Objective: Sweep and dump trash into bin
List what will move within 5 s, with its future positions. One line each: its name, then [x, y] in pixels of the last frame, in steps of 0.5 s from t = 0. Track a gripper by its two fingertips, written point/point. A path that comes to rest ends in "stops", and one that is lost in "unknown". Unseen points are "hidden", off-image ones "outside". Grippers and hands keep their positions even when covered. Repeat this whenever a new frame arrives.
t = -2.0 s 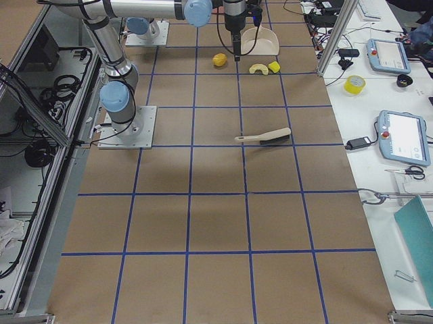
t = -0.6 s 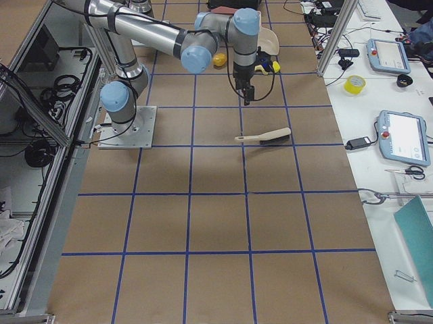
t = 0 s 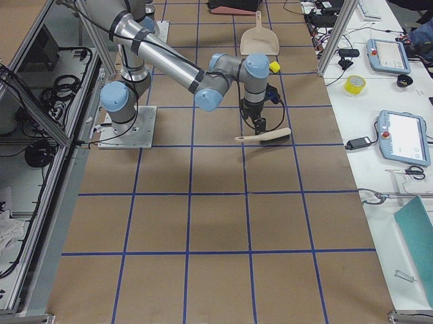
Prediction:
beige hand brush with black bristles: [266, 137] [266, 137] [266, 137] [265, 136] [263, 134] [264, 115] [264, 96] [264, 83] [262, 76] [261, 69] [257, 60]
pale yellow curved peel: hidden hidden hidden [258, 69] [258, 69] [258, 69] [258, 69] [258, 69] [258, 68] [258, 68] [254, 61]
robot's left gripper: [260, 4]/[246, 6] [262, 15]/[249, 15] [264, 19]/[251, 19] [264, 23]/[251, 23] [263, 26]/[250, 26] [262, 30]/[249, 29] [262, 31]/[250, 31] [258, 33]/[253, 33] stops
robot's right gripper: [246, 120]/[257, 134] [249, 131]/[260, 145] [245, 132]/[254, 147] [245, 137]/[250, 145] [245, 139]/[247, 143] [248, 115]/[250, 119] [246, 92]/[247, 96] [249, 79]/[249, 83] [247, 72]/[248, 75] [244, 67]/[244, 70] [242, 56]/[242, 59]

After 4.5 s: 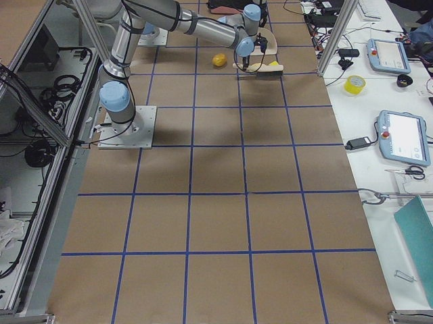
beige hand brush with black bristles: [260, 69] [257, 59] [254, 50] [250, 43] [246, 49] [242, 55] [237, 60] [233, 61] [229, 62] [221, 63] [216, 64]
beige dustpan: [258, 39] [258, 39] [258, 39] [258, 39] [258, 39] [258, 39] [257, 39] [253, 39] [249, 39] [238, 41] [232, 40]
pale yellow curved peel: [258, 67] [254, 61] [251, 55] [248, 49] [248, 49] [248, 49] [247, 49] [243, 49] [238, 49] [228, 50] [221, 49]
yellow sponge piece: [274, 66] hidden hidden hidden hidden hidden [264, 44] [260, 44] [256, 45] [246, 46] [239, 45]
robot's left gripper: [255, 34]/[254, 34] [255, 34]/[254, 34] [255, 33]/[254, 33] [255, 33]/[254, 33] [255, 33]/[254, 33] [255, 33]/[254, 33] [255, 33]/[254, 33] [255, 33]/[254, 33] [248, 33]/[247, 33] [237, 35]/[236, 35] [231, 35]/[230, 35]
robot's right gripper: [244, 67]/[244, 70] [242, 56]/[242, 59] [238, 44]/[237, 47] [235, 36]/[234, 39] [239, 37]/[238, 40] [232, 48]/[232, 51] [217, 58]/[218, 61] [213, 62]/[213, 65] [212, 59]/[212, 62] [204, 61]/[204, 64] [197, 61]/[197, 64]

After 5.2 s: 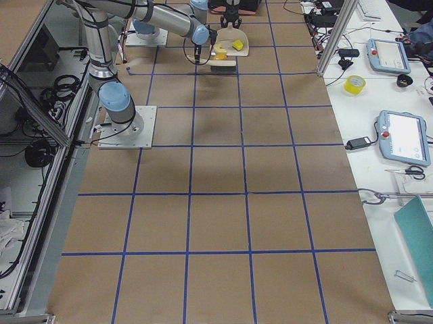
beige hand brush with black bristles: [214, 64] [219, 56] [223, 51] [225, 50] [227, 50] [237, 66] [249, 88] [261, 111] [265, 122] [265, 127] [265, 129]
orange-yellow round lump: [220, 59] [225, 50] [228, 45] [232, 44] [235, 42] hidden hidden hidden hidden hidden hidden
pale yellow curved peel: [219, 49] [222, 45] [224, 43] [226, 41] [228, 39] hidden hidden hidden hidden hidden hidden
robot's left gripper: [230, 34]/[229, 34] [230, 34]/[229, 34] [230, 34]/[229, 34] [231, 32]/[229, 32] [233, 31]/[232, 31] [235, 26]/[234, 26] [237, 2]/[236, 2] outside outside outside outside
robot's right gripper: [198, 60]/[198, 63] [204, 53]/[203, 56] [209, 44]/[208, 46] [210, 39]/[208, 41] [210, 44]/[209, 46] [220, 50]/[219, 52] [236, 73]/[236, 76] [244, 107]/[244, 111] [245, 121]/[246, 125] [246, 124]/[246, 129] [245, 126]/[246, 130]

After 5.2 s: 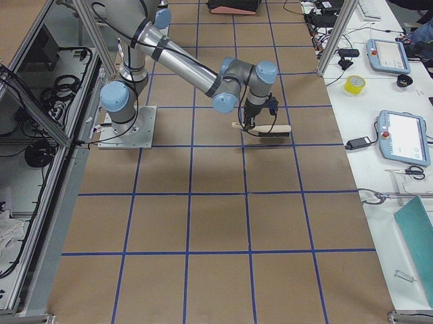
beige dustpan: hidden hidden hidden hidden hidden [255, 27] [255, 32] [256, 37] stops
robot's left gripper: outside outside outside outside [253, 10]/[252, 10] [256, 24]/[255, 24] [257, 29]/[254, 29] [259, 29]/[252, 28] [259, 18]/[250, 18] [250, 1]/[241, 3] outside
robot's right gripper: [245, 127]/[245, 131] [244, 128]/[244, 132] [243, 128]/[244, 133] [243, 125]/[244, 135] [249, 119]/[250, 131] [255, 84]/[257, 99] [248, 55]/[250, 69] [240, 46]/[242, 60] [230, 49]/[233, 63] stops

